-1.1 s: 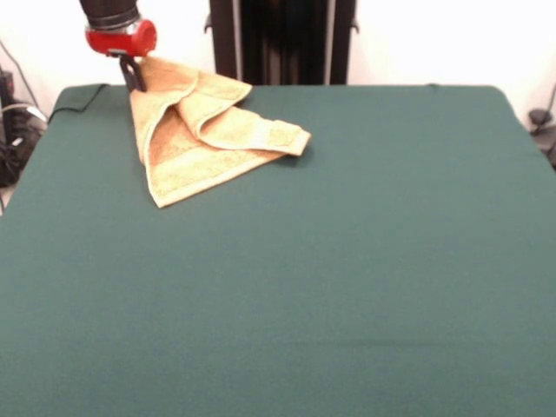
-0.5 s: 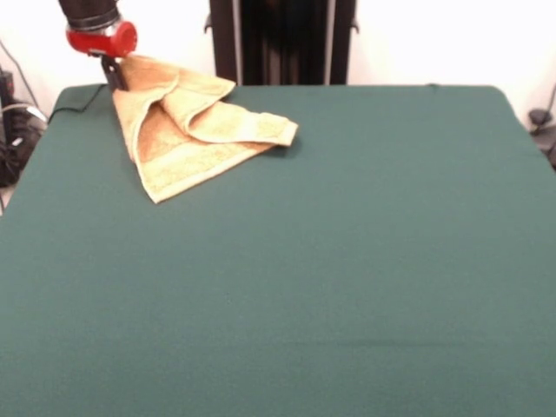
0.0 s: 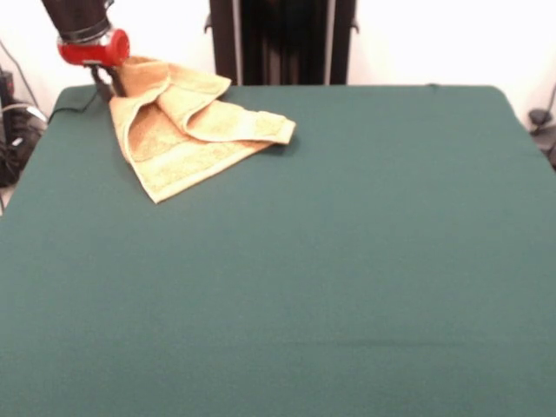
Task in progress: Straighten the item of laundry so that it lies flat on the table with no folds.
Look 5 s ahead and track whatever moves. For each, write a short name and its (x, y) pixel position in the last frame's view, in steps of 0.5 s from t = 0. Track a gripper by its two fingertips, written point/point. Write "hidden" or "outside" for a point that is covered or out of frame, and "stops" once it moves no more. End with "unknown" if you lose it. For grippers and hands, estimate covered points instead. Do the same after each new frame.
gripper: (121, 101)/(117, 101) (132, 101)/(111, 101) (123, 91)/(101, 91) (105, 60)/(81, 58) (124, 42)/(96, 39) (186, 49)/(158, 46) (206, 57)/(180, 51) (203, 65)/(178, 59) (209, 71)/(186, 64) (221, 71)/(199, 63) (248, 80)/(226, 71)

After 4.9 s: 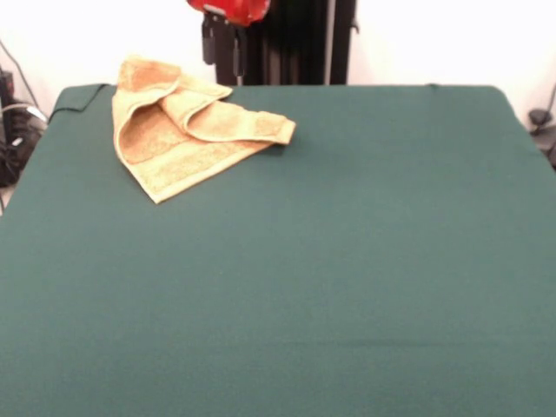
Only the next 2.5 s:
gripper: (239, 75)/(216, 67) (257, 91)/(235, 82) (247, 110)/(228, 100) (213, 107)/(197, 96) (239, 117)/(222, 105) (256, 136)/(240, 124)

